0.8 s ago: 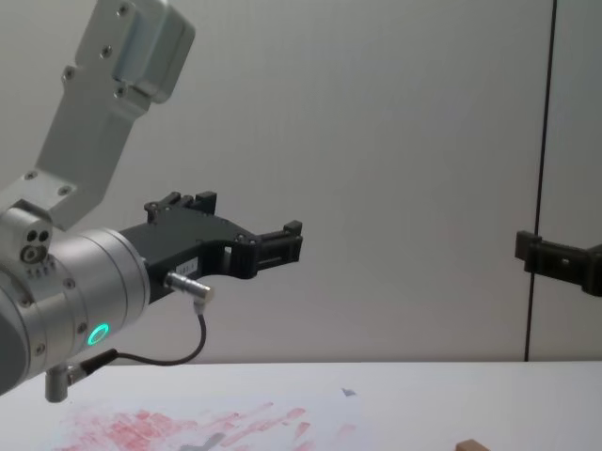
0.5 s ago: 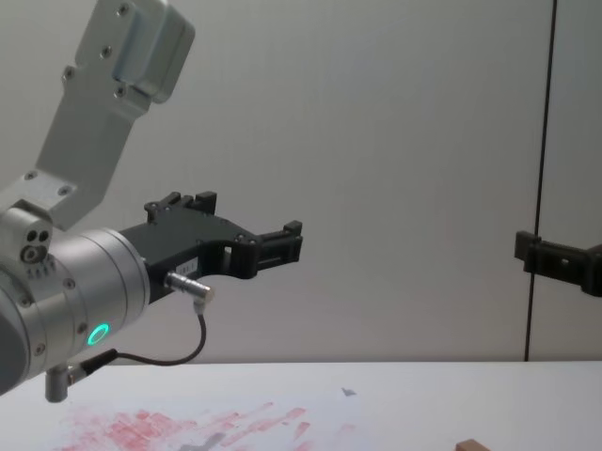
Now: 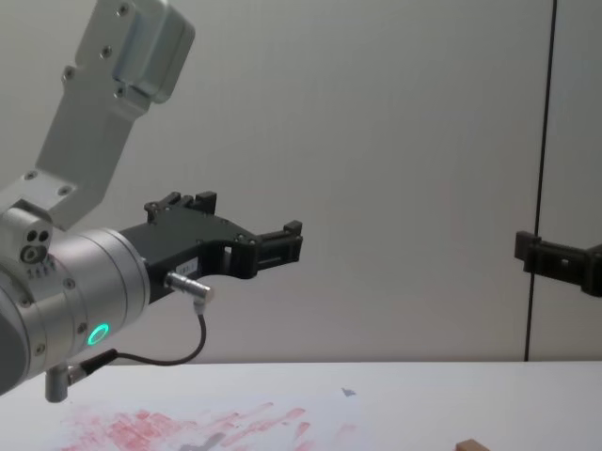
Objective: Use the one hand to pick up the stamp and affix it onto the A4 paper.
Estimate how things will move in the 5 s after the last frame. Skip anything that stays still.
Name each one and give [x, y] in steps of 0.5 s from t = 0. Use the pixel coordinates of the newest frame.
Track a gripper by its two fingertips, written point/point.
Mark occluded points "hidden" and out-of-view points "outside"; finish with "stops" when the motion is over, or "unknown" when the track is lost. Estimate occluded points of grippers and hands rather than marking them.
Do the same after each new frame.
wooden stamp: [472, 448] [472, 448] [472, 448] [472, 448] [472, 448] [472, 448] [470, 448] [458, 449] [454, 441] [373, 376] [305, 402]
right gripper: [522, 244]/[600, 221] [529, 251]/[600, 227] [523, 334]/[598, 307] [517, 416]/[594, 386] [485, 436]/[554, 414] [456, 449]/[518, 440] [442, 449]/[501, 449] outside [443, 449]/[472, 444] [357, 387]/[384, 377] [291, 416]/[318, 403]

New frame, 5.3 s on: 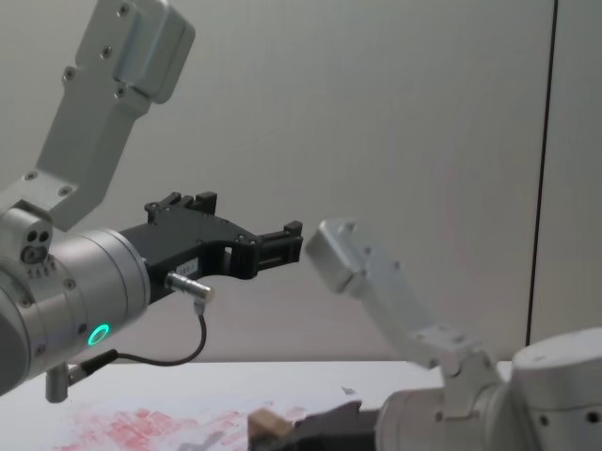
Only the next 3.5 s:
wooden stamp: [270, 432] [256, 447] [265, 447] [318, 373] [391, 360] [440, 406] [457, 432] [461, 446]
right gripper: [258, 449]/[284, 435] [247, 449]/[274, 449] [256, 449]/[282, 449] [306, 385]/[332, 377] [377, 373]/[403, 362] [424, 419]/[451, 407] [438, 442]/[474, 433] [437, 449]/[487, 447]

